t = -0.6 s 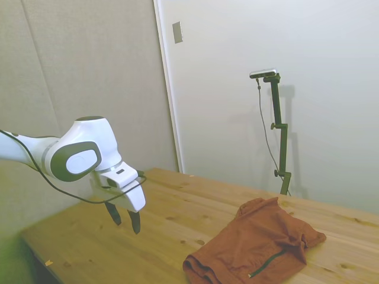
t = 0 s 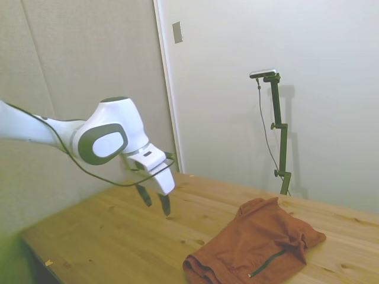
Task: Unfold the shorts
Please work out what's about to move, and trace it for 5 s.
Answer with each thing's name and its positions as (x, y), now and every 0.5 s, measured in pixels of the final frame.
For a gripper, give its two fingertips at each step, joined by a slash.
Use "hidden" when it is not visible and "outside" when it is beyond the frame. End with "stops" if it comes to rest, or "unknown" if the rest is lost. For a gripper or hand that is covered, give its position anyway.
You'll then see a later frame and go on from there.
rust-orange shorts: (253, 245) (253, 245) (253, 245) (253, 245) (253, 245) (253, 245) (253, 245) (252, 244) (247, 236) (240, 230) (238, 229)
gripper: (169, 213)/(152, 204) (235, 207)/(217, 194) (296, 222)/(274, 205) (316, 242)/(295, 221) (308, 246)/(289, 226) (301, 244)/(287, 229) (297, 239)/(291, 232) (285, 222)/(284, 222) (239, 186)/(239, 186) (202, 182)/(202, 182) (193, 187)/(193, 187)

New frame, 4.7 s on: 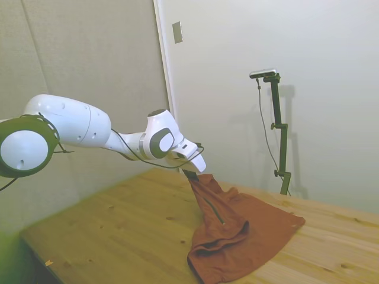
rust-orange shorts: (238, 228) (238, 229) (238, 230) (239, 231) (239, 231) (239, 231) (239, 231) (239, 231) (239, 231) (237, 231) (230, 231)
gripper: (196, 183)/(196, 183) (192, 190)/(192, 190) (194, 180)/(189, 179) (220, 181)/(205, 180) (243, 208)/(219, 204) (257, 222)/(233, 217) (253, 223)/(230, 218) (247, 222)/(231, 218) (241, 222)/(236, 220) (226, 208)/(226, 208) (178, 206)/(178, 206)

